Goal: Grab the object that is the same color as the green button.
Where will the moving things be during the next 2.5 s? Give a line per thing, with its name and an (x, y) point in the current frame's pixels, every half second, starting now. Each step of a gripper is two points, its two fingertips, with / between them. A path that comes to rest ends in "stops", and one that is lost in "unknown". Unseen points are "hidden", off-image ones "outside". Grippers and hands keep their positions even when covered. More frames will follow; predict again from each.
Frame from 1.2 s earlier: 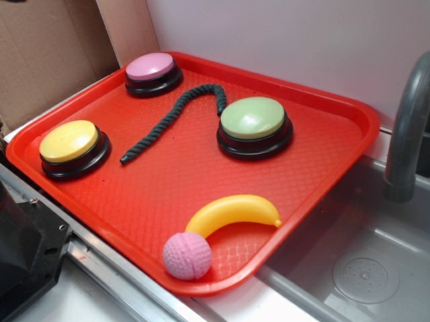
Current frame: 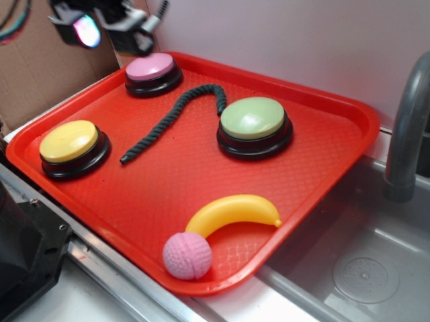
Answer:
robot's right gripper: (99, 50)/(142, 57) (133, 92)/(177, 100) (146, 121)/(187, 128) (157, 121)/(188, 126) (161, 124)/(177, 126) (152, 104)/(163, 105)

